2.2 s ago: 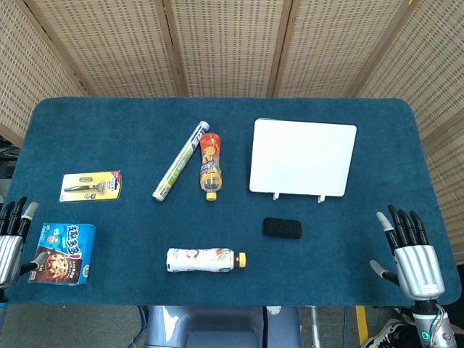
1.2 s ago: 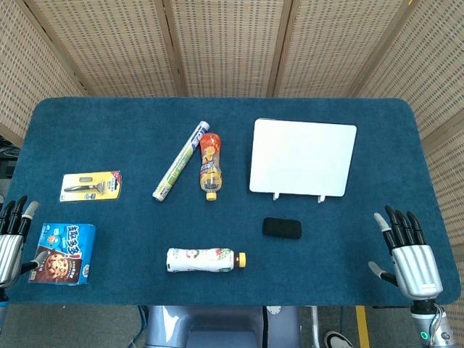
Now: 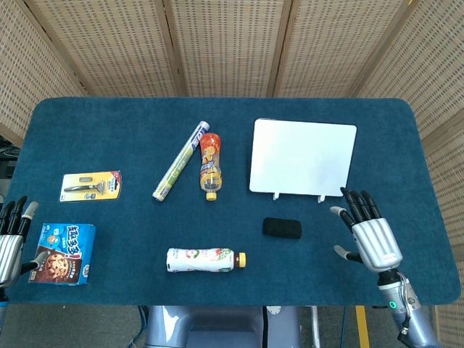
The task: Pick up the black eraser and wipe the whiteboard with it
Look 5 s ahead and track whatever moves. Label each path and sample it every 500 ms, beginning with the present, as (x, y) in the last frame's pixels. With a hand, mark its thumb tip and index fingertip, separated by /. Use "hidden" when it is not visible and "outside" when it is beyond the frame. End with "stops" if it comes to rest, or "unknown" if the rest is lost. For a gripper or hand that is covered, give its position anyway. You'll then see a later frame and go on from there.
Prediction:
right robot hand: (336, 248)/(331, 210) (317, 244)/(308, 208) (303, 243)/(296, 209) (295, 244)/(289, 210) (289, 244)/(283, 211) (282, 242)/(277, 210) (279, 241)/(274, 211) (282, 241)/(277, 211) (284, 241)/(281, 213) (286, 241)/(282, 215) (288, 240)/(285, 215)

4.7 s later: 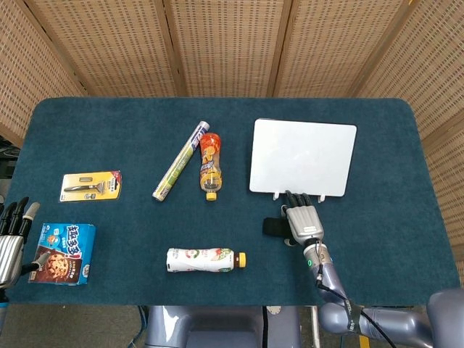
black eraser: (282, 228) (285, 228) (292, 219) (301, 199) (310, 177) (315, 162) (317, 156) (319, 153) stops
right robot hand: (286, 241)/(283, 215) (289, 240)/(286, 215) (295, 231)/(295, 206) (303, 212)/(308, 187) (309, 190)/(319, 166) (317, 177)/(325, 153) (319, 173)/(326, 147) (320, 171)/(327, 145) (322, 170)/(329, 145) (321, 171)/(330, 145) (322, 172)/(340, 127)

